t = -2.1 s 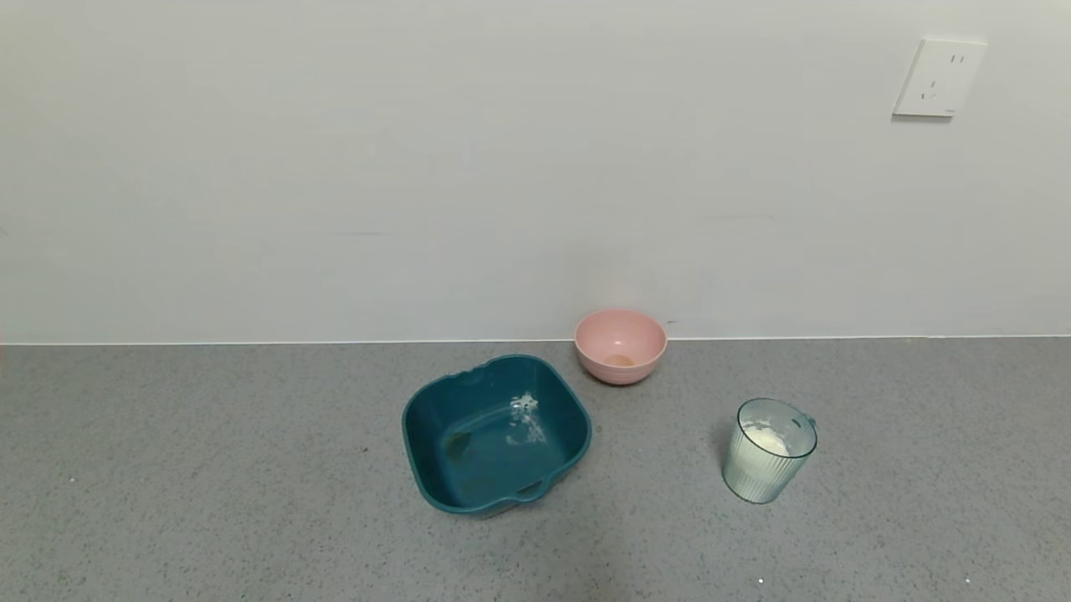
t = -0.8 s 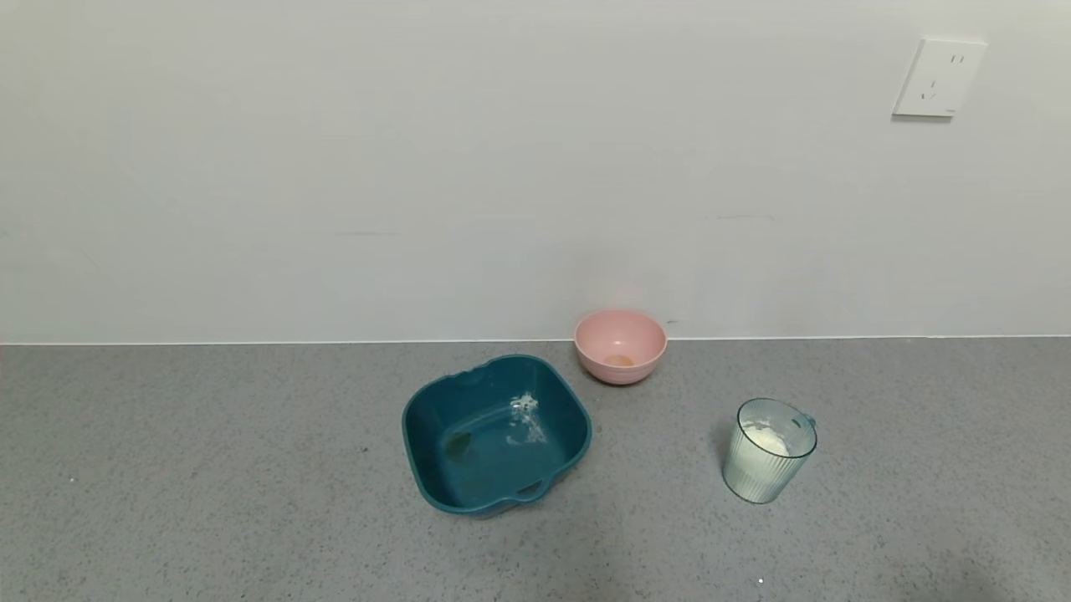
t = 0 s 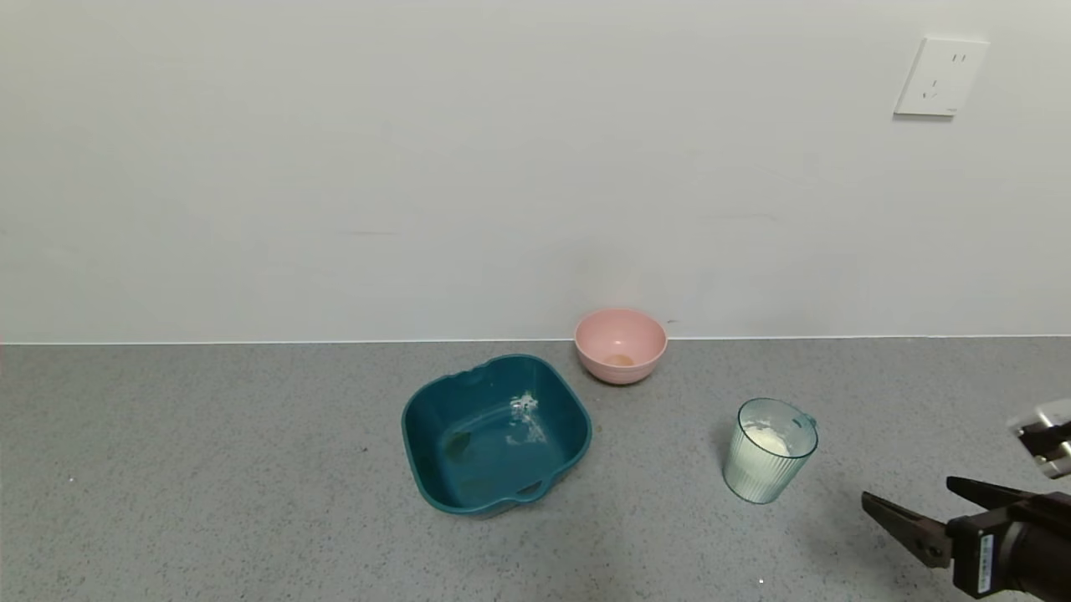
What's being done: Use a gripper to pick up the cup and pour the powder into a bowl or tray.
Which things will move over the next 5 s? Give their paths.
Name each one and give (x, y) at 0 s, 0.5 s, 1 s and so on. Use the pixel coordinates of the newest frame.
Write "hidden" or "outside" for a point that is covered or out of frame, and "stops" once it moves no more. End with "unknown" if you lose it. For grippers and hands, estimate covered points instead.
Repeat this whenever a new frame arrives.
clear blue ribbed cup: (768, 451) (768, 451) (768, 451) (768, 451) (768, 451) (768, 450) (769, 447) (770, 444) (765, 404) (759, 356) (724, 330)
white powder: (761, 463) (761, 463) (761, 463) (761, 463) (761, 463) (762, 462) (762, 459) (763, 455) (760, 417) (756, 369) (722, 343)
robot's right gripper: (927, 498) (841, 491) (792, 521) (776, 491) (765, 460) (763, 454) (762, 453) (763, 453) (766, 413) (761, 370) (746, 314)

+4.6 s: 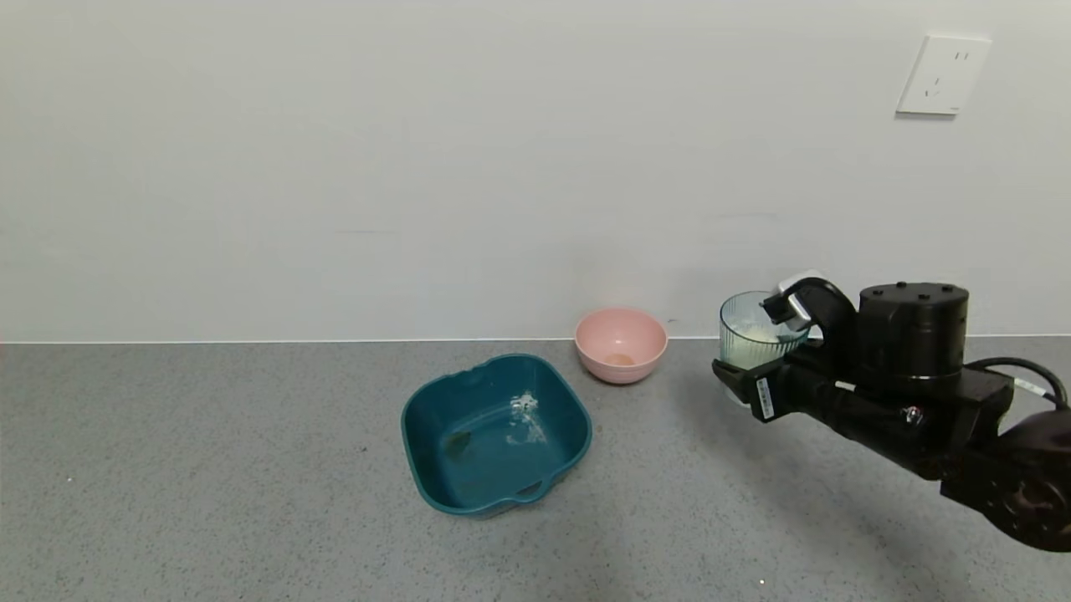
clear blue ribbed cup: (758, 346) (715, 326) (672, 305) (625, 325) (596, 349) (581, 360) (571, 357) (565, 350) (564, 343) (563, 335) (560, 333)
white powder: (755, 360) (714, 339) (673, 319) (629, 334) (602, 355) (594, 366) hidden hidden hidden (575, 328) (555, 353)
robot's right gripper: (759, 355) (737, 311) (680, 307) (636, 331) (606, 356) (603, 360) (595, 346) (584, 331) (580, 326) (574, 324) (570, 327)

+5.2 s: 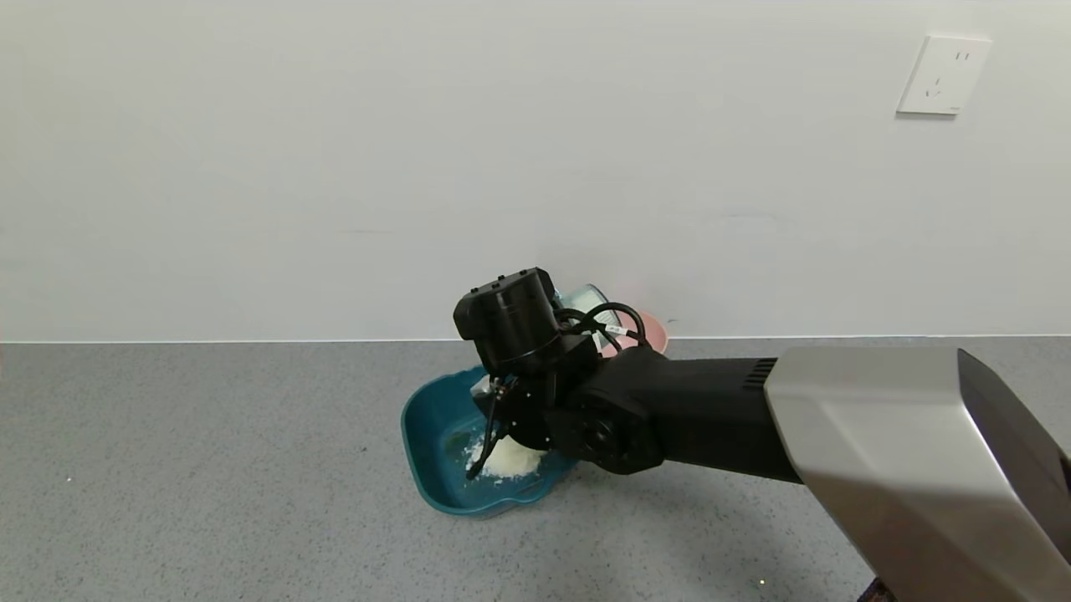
clear blue ribbed cup: (559, 333) (554, 337) (554, 338) (560, 344) (577, 353) (612, 363) (652, 369) (690, 370) (722, 367) (728, 377) (729, 394)
white powder: (544, 371) (508, 443) (498, 455) stops
robot's right gripper: (570, 327) (565, 333) (562, 330) (566, 340) (590, 353) (638, 374) (675, 375) (703, 376) (725, 379) (728, 388) (727, 404)

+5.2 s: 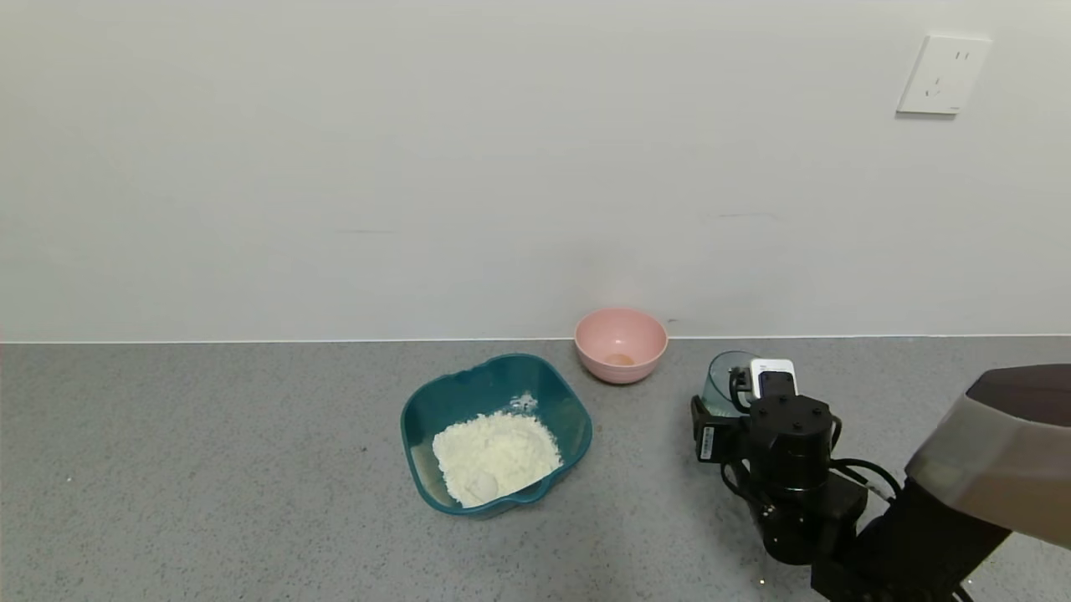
robot's right gripper: (733, 408) (731, 416) (726, 421) (725, 422) (740, 421) (780, 433) (919, 467) outside outside stops

